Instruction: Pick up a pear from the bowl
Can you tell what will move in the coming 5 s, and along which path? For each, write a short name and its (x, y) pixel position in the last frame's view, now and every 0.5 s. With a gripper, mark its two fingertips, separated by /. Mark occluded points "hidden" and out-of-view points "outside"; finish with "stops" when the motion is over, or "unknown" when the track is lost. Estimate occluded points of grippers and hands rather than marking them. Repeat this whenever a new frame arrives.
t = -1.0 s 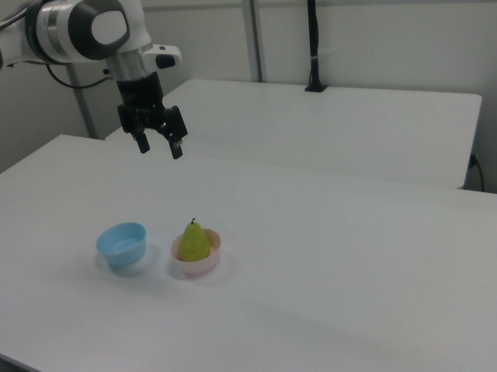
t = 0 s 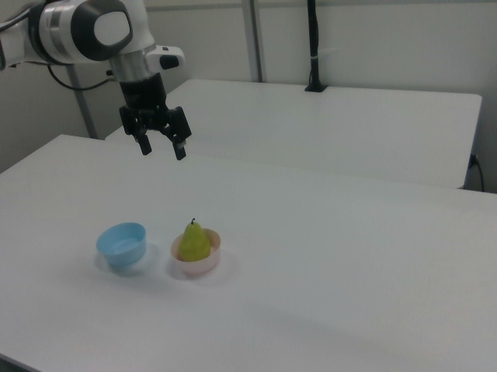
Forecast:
green pear: (194, 243) (194, 243) (194, 243) (194, 243) (194, 243) (193, 243) (188, 229) (182, 210) (218, 217) (253, 227) (271, 258)
gripper: (181, 158)/(150, 154) (197, 177)/(160, 177) (205, 208)/(167, 207) (210, 230)/(175, 230) (209, 242)/(175, 242) (209, 249)/(179, 249) (207, 248)/(181, 248) (193, 211)/(167, 212) (222, 206)/(194, 205) (271, 236)/(242, 234) (288, 268)/(261, 265)

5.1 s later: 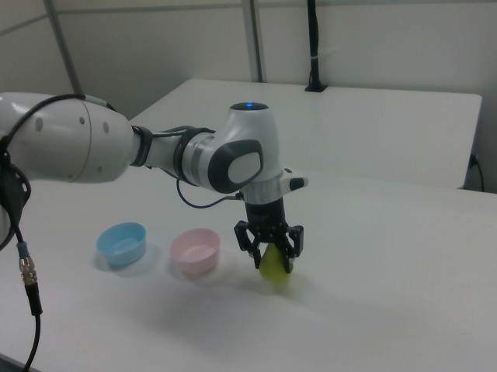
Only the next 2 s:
gripper: (289, 271)/(262, 268) (297, 272)/(259, 267) (259, 218)/(224, 215) (200, 177)/(169, 174) (176, 165)/(145, 161)

